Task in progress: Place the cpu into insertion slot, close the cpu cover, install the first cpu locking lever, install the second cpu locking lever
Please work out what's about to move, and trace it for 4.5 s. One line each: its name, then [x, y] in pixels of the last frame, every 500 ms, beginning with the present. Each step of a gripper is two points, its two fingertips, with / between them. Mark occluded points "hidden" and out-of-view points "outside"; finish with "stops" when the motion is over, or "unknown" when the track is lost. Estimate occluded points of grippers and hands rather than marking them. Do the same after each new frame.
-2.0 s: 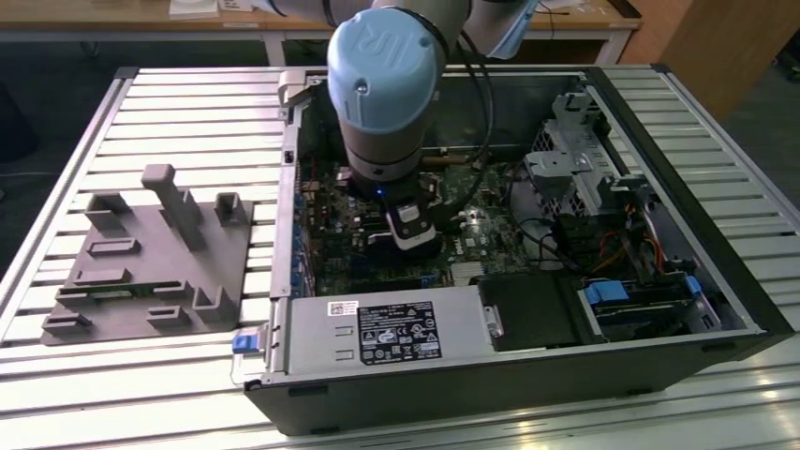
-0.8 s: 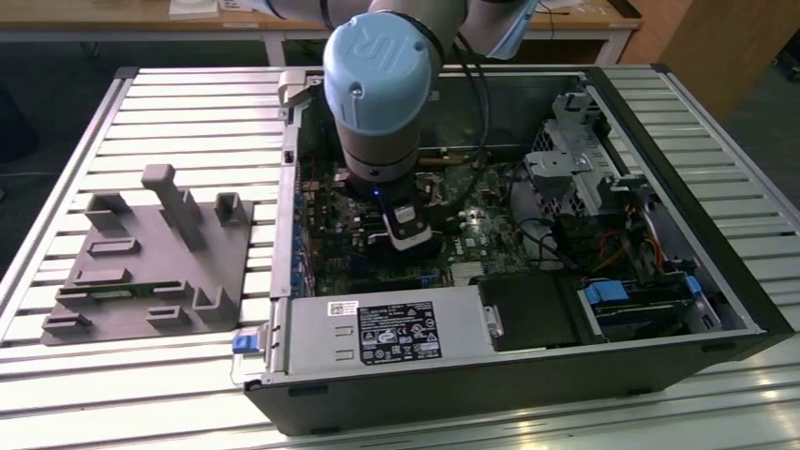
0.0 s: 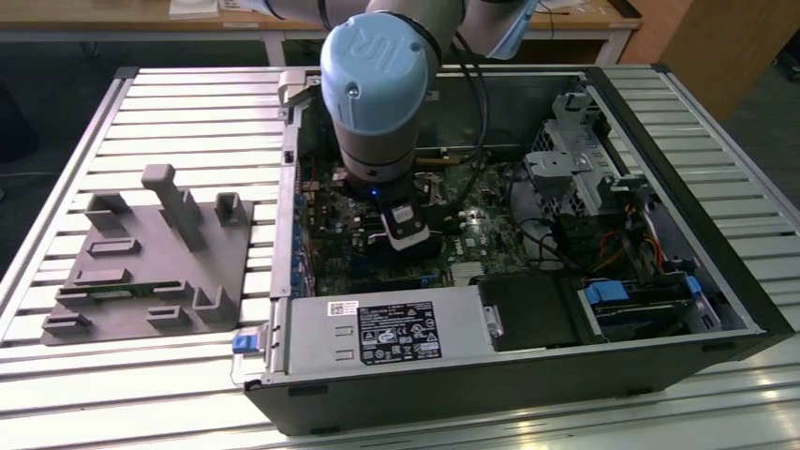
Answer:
gripper: [385, 214]/[384, 214] [385, 210]/[385, 210] [385, 205]/[385, 205] [391, 205]/[390, 205] [399, 207]/[399, 207] [405, 207]/[405, 207] [407, 203]/[406, 203] [409, 202]/[408, 202] stops

